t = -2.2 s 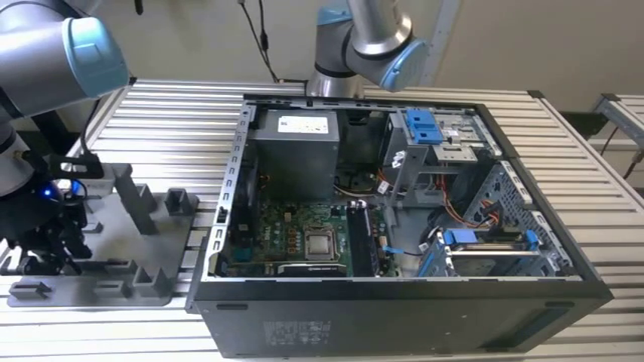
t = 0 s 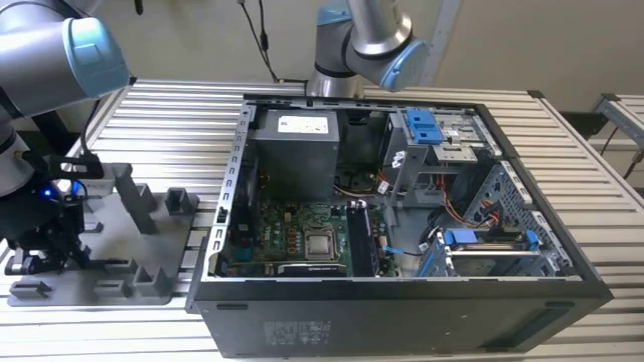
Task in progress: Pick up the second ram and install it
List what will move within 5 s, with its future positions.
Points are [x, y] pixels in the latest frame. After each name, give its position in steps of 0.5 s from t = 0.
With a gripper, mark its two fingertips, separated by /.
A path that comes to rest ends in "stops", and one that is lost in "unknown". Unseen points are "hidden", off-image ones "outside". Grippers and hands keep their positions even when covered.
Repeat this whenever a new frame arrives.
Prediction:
RAM stick: [82, 265] [82, 265] [82, 265] [82, 265] [80, 263] [78, 261] [76, 259] [74, 257] [73, 256] stops
gripper: [78, 270]/[77, 272] [78, 270]/[77, 272] [78, 270]/[77, 272] [77, 269]/[76, 271] [74, 266]/[73, 268] [72, 264]/[71, 266] [71, 263]/[70, 265] [70, 261]/[69, 264] stops

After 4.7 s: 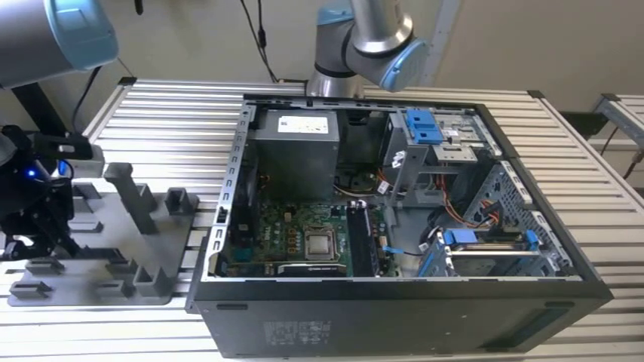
RAM stick: [71, 254] [70, 253] [68, 251] [66, 249] [64, 247] [63, 246] [61, 242] [58, 238] [56, 236] [53, 234] [51, 231]
gripper: [67, 258]/[66, 261] [66, 257]/[65, 260] [64, 255]/[63, 258] [63, 253]/[61, 256] [61, 252]/[60, 254] [60, 251]/[59, 253] [59, 247]/[57, 250] [58, 242]/[56, 245] [55, 240]/[54, 243] [51, 239]/[50, 241] [48, 236]/[47, 239]

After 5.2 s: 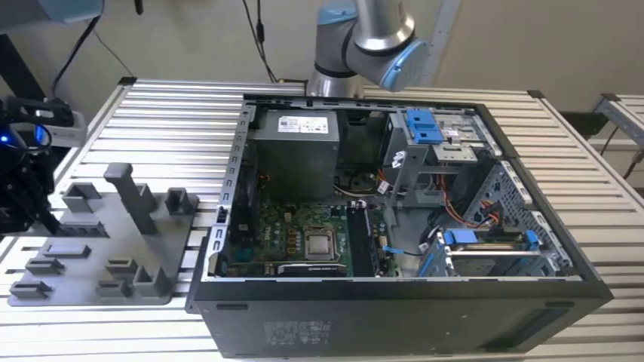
RAM stick: [50, 230] [48, 228] [46, 226] [43, 224] [41, 221] [39, 218] [36, 215] [34, 212] [32, 209] [29, 206] [27, 203]
gripper: [47, 235]/[46, 238] [45, 233]/[43, 235] [43, 231]/[41, 233] [40, 228]/[39, 231] [38, 226]/[36, 228] [35, 223]/[34, 225] [33, 220]/[31, 223] [30, 217]/[28, 220] [27, 214]/[25, 216] [23, 210]/[22, 213] [21, 208]/[19, 210]

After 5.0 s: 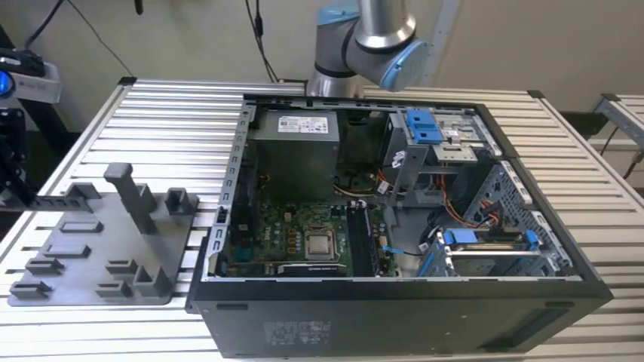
RAM stick: [27, 203] [25, 201] [22, 199] [20, 196] [16, 193] [11, 188] [7, 183] [5, 178] [4, 173] [2, 167] [1, 162]
gripper: [21, 208]/[19, 210] [19, 206]/[17, 208] [17, 204]/[15, 206] [15, 201]/[13, 203] [11, 197]/[9, 199] [6, 192]/[4, 194] [1, 186]/outside outside outside outside outside

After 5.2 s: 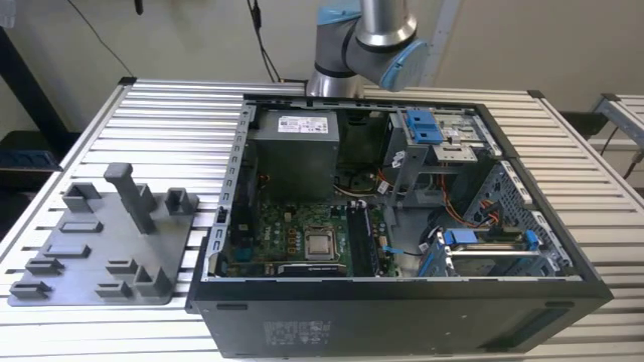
RAM stick: [0, 160] [0, 156] [0, 153] [0, 152] [0, 152] [0, 152] [0, 150] [0, 148] [0, 148] [6, 148] [15, 148]
gripper: outside outside outside outside outside outside outside outside outside outside [10, 152]/[8, 154]

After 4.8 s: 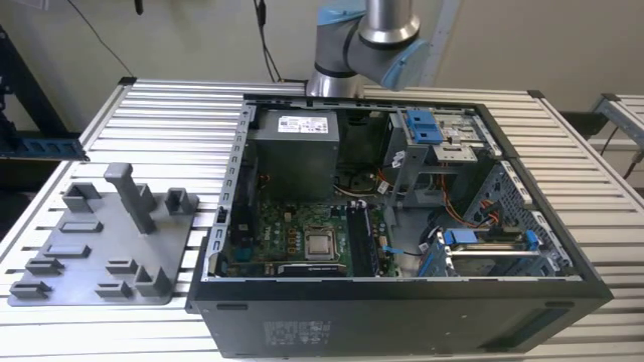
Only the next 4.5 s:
RAM stick: [11, 148] [22, 148] [33, 148] [44, 148] [55, 148] [68, 148] [81, 148] [94, 148] [107, 148] [116, 148]
gripper: [6, 152]/[4, 154] [16, 151]/[14, 154] [28, 151]/[26, 154] [40, 151]/[37, 154] [51, 151]/[50, 154] [64, 151]/[63, 154] [77, 151]/[76, 153] [91, 151]/[90, 153] [105, 151]/[104, 153] [120, 150]/[119, 153]

